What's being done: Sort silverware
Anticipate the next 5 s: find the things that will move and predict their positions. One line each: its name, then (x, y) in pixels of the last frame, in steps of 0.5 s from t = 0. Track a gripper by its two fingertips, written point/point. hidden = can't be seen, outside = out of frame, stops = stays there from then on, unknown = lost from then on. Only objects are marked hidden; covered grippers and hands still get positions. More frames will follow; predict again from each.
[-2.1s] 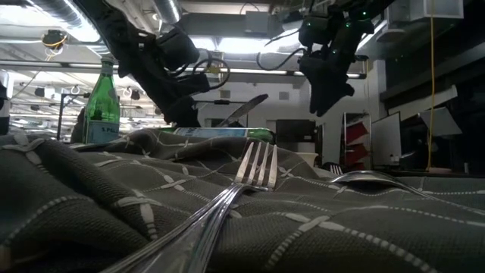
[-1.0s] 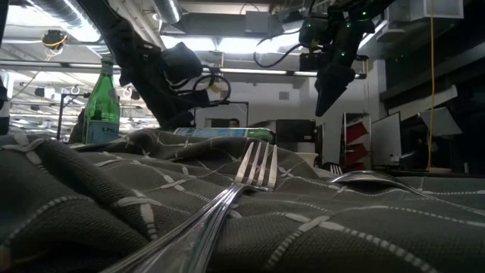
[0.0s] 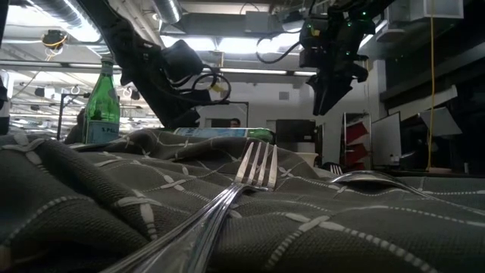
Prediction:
silver fork: (338, 172) (338, 172) (338, 172) (338, 172) hidden (364, 171) (365, 156) (315, 127) (267, 129) hidden hidden
robot's left gripper: (203, 157)/(204, 157) (215, 126)/(217, 126) (215, 114)/(218, 113) (215, 114)/(218, 113) (215, 114)/(218, 113) (215, 115)/(219, 113) (215, 109)/(219, 106) (185, 93)/(190, 89) (140, 89)/(144, 83) (99, 88)/(103, 80) outside
robot's right gripper: (320, 115)/(314, 115) (345, 139)/(333, 138) (355, 163)/(340, 160) (349, 175)/(335, 171) (353, 185)/(342, 183) (352, 183)/(349, 182) (358, 158)/(357, 158) (319, 126)/(318, 126) (264, 126)/(264, 126) (251, 152)/(251, 152) (249, 163)/(249, 163)

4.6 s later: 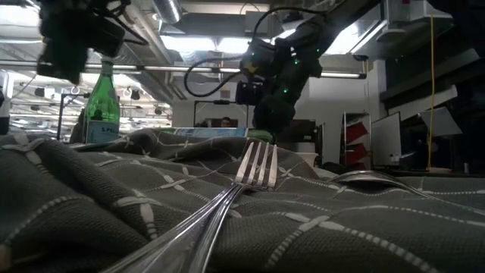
robot's left gripper: (77, 83)/(81, 75) outside outside outside outside outside outside outside outside outside outside
robot's right gripper: (249, 157)/(249, 157) (249, 163)/(249, 163) (249, 163)/(249, 163) (250, 163)/(249, 163) (249, 155)/(249, 155) (240, 135)/(240, 135) stops

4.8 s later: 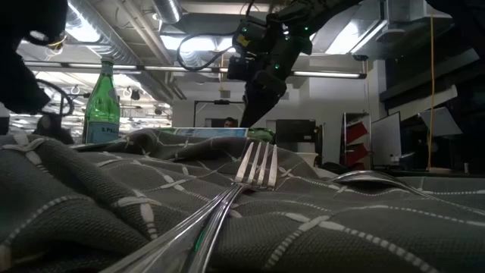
silver spoon: hidden hidden (135, 99) (193, 97) (215, 82) (218, 78) (220, 79) (222, 79) (228, 84) (232, 98) (232, 123)
robot's left gripper: outside outside (138, 87)/(139, 86) (188, 82)/(189, 81) (198, 70)/(199, 69) (199, 66)/(200, 65) (201, 60)/(202, 59) (201, 62)/(202, 61) (203, 67)/(208, 61) (193, 83)/(200, 75) (168, 85)/(174, 77)
robot's right gripper: (240, 131)/(240, 131) (242, 131)/(241, 132) (225, 89)/(226, 91) (216, 65)/(217, 68) (213, 64)/(215, 65) (207, 63)/(209, 65) (208, 66)/(211, 68) (208, 71)/(209, 72) (213, 77)/(213, 77) (242, 100)/(243, 100) (242, 132)/(243, 132)

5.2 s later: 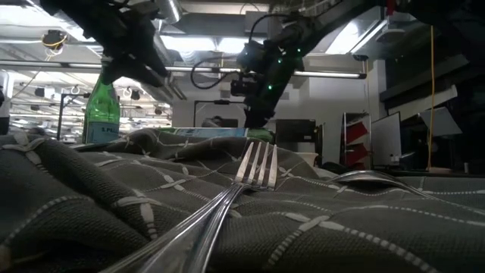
robot's left gripper: (161, 85)/(167, 77) (148, 88)/(153, 80) (92, 105)/(91, 96) (49, 111)/(41, 103) outside outside outside outside outside outside (117, 73)/(117, 73)
robot's right gripper: (241, 141)/(241, 141) (242, 155)/(242, 155) (237, 157)/(237, 157) (236, 158)/(239, 158) (211, 128)/(215, 130) (196, 105)/(199, 107) (196, 106)/(200, 108) (196, 106)/(200, 108) (198, 107)/(202, 109) (213, 102)/(215, 105) (229, 98)/(231, 100)

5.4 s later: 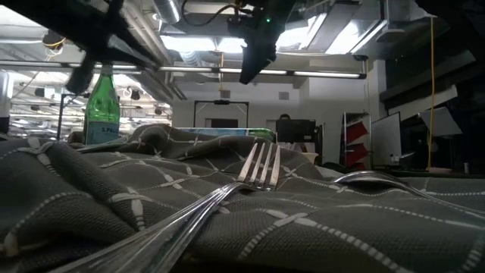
silver fork: (152, 68) (199, 93) (206, 89) (210, 79) (212, 77) (213, 77) (212, 70) (212, 69) (220, 75) hidden hidden
robot's left gripper: (159, 65)/(160, 64) (191, 91)/(192, 90) (196, 90)/(196, 89) (199, 78)/(199, 77) (200, 74)/(200, 73) (201, 74)/(201, 73) (203, 68)/(203, 67) (205, 62)/(206, 60) (208, 68)/(209, 65) (220, 84)/(226, 72) (208, 66)/(212, 55)
robot's right gripper: (242, 83)/(245, 84) (243, 80)/(246, 83) (223, 68)/(226, 73) (217, 68)/(220, 73) (215, 66)/(218, 71) (218, 71)/(222, 75) (215, 69)/(219, 73) (216, 70)/(217, 71) (221, 73)/(221, 73) (254, 92)/(255, 92) (265, 126)/(265, 126)

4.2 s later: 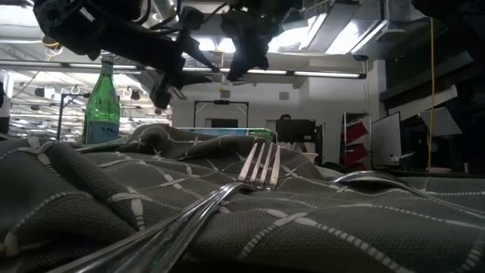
robot's left gripper: (211, 78)/(215, 68) (223, 78)/(228, 66) (195, 59)/(198, 47) (163, 49)/(163, 36) (165, 39)/(162, 28) (189, 28)/(185, 14) (171, 48)/(153, 36) (98, 61)/(63, 57) (78, 139)/(37, 143) (74, 169)/(32, 175) (89, 165)/(50, 169)
robot's right gripper: (232, 81)/(232, 81) (255, 94)/(255, 94) (265, 146)/(265, 146) (266, 167)/(267, 168) (266, 168)/(269, 169) (290, 168)/(294, 169) (250, 119)/(255, 123) (222, 59)/(226, 67) outside/(239, 12) outside outside

